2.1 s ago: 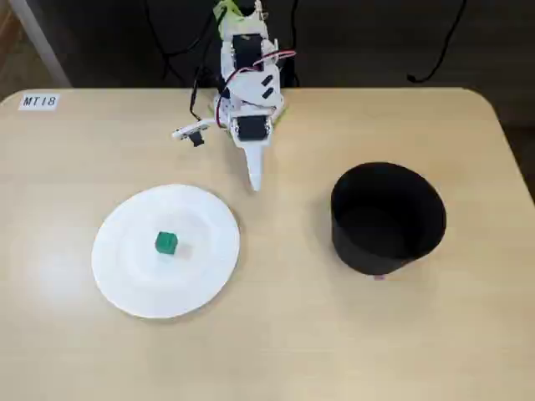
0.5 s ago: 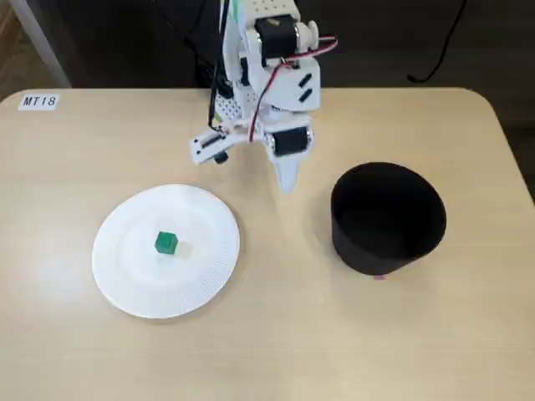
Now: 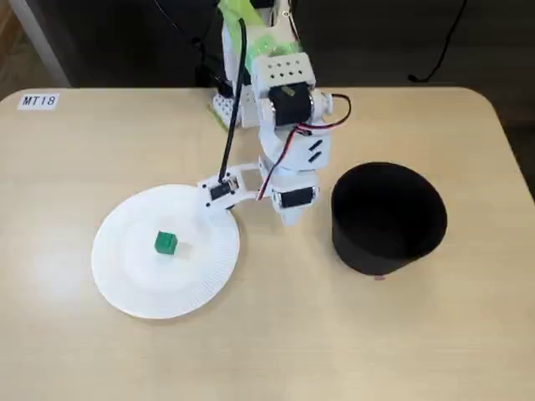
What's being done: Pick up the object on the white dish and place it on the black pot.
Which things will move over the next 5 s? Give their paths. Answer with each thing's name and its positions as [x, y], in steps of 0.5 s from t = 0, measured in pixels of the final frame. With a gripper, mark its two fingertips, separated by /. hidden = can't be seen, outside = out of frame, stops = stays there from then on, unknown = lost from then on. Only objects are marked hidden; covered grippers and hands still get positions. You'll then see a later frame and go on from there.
small green cube: [166, 243] [166, 243] [166, 243] [166, 243] [166, 243] [166, 243] [166, 243] [167, 241] [172, 235] [185, 231] [227, 209]
white robot gripper: [290, 225]/[289, 221] [284, 251]/[282, 235] [267, 267]/[266, 236] [222, 267]/[226, 235] [181, 266]/[190, 234] [163, 264]/[176, 232] [159, 261]/[173, 231] [156, 255]/[171, 229] [161, 242]/[173, 228] [177, 237]/[186, 226] [218, 217]/[223, 205]

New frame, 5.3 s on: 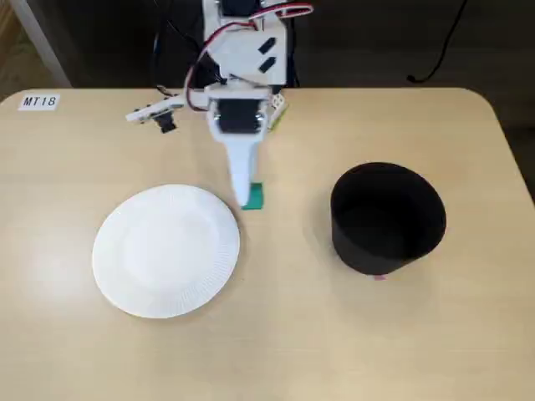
small green cube: [252, 196] [372, 182] [402, 198] [403, 214] [401, 228] [400, 242] stops
white robot gripper: [243, 205]/[246, 193] [374, 189]/[361, 181] [411, 206]/[392, 198] [398, 201]/[383, 194] [377, 188]/[368, 182] [357, 175]/[353, 170] [240, 110]/[242, 109] [247, 148]/[247, 144] [255, 175]/[255, 171] [256, 182]/[256, 178] [257, 188]/[257, 184]

